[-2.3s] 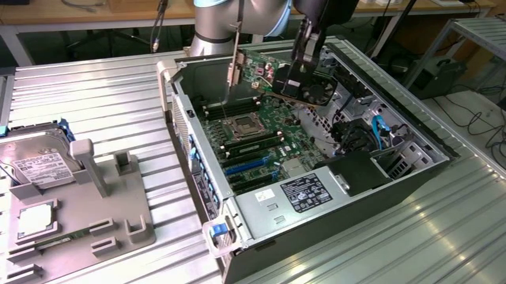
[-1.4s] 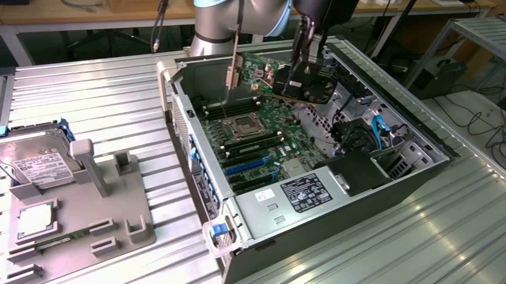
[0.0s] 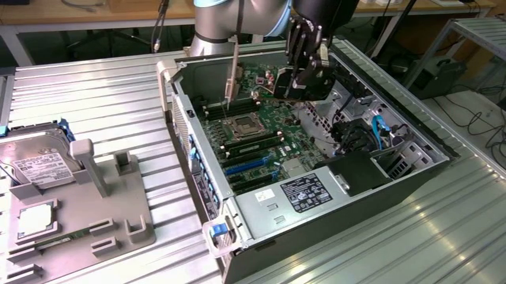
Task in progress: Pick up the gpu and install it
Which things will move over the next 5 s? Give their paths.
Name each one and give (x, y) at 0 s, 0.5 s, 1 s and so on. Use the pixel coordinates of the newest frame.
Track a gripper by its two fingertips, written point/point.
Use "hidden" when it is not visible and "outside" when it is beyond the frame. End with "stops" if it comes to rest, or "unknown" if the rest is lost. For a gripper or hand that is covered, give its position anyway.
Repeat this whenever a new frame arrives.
green graphics card with black fan: (278, 81) (278, 82) (278, 83) (278, 84) (278, 86) (277, 88) (277, 90) stops

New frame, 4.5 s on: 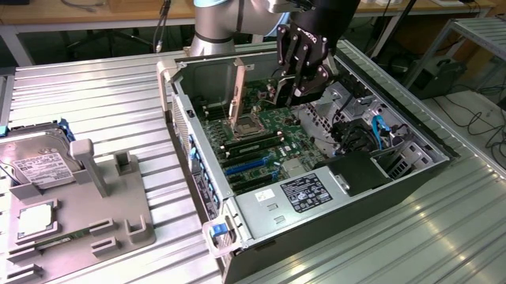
green graphics card with black fan: (277, 93) (277, 93) (276, 96) (274, 102) (273, 106) (272, 110) (270, 113) (269, 114) (269, 114) stops
gripper: (286, 97)/(291, 104) (286, 97)/(291, 104) (285, 101)/(290, 108) (283, 105)/(288, 112) (282, 109)/(287, 116) (280, 114)/(285, 121) (279, 117)/(284, 124) (279, 117)/(284, 124) (279, 117)/(284, 124) (276, 118)/(281, 125) (276, 120)/(281, 127)

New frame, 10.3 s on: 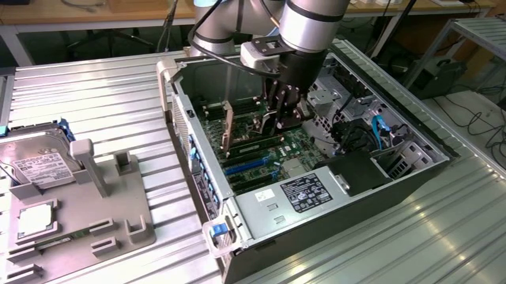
green graphics card with black fan: (262, 125) (260, 127) (258, 130) (257, 132) (255, 135) (253, 137) (251, 140) (250, 141) (249, 143) stops
gripper: (271, 126)/(276, 133) (271, 127)/(275, 133) (266, 133)/(270, 140) (265, 134)/(270, 141) (265, 135)/(269, 141) (263, 138)/(267, 144) (260, 141)/(264, 147) (260, 143)/(264, 150) (259, 145)/(263, 152) (257, 146)/(261, 153) (257, 149)/(261, 155)

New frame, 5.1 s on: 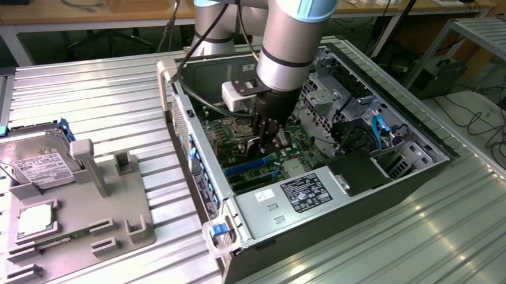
green graphics card with black fan: (247, 147) (246, 148) (245, 149) (244, 150) (244, 151) (244, 152) (244, 153) stops
gripper: (256, 149)/(260, 156) (255, 150)/(258, 157) (254, 151)/(257, 158) (253, 151)/(256, 158) (252, 152)/(256, 159) (251, 153)/(255, 159) (250, 154)/(254, 160) (250, 155)/(253, 161) stops

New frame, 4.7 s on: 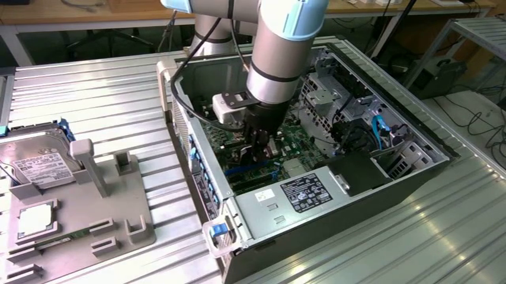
gripper: (249, 157)/(252, 163) (248, 158)/(251, 165) (247, 159)/(251, 166) (247, 159)/(251, 166) (247, 161)/(250, 168) (246, 161)/(250, 168) (246, 158)/(251, 168) (248, 152)/(253, 162) (250, 145)/(255, 155) (252, 139)/(257, 148) (254, 143)/(255, 143)

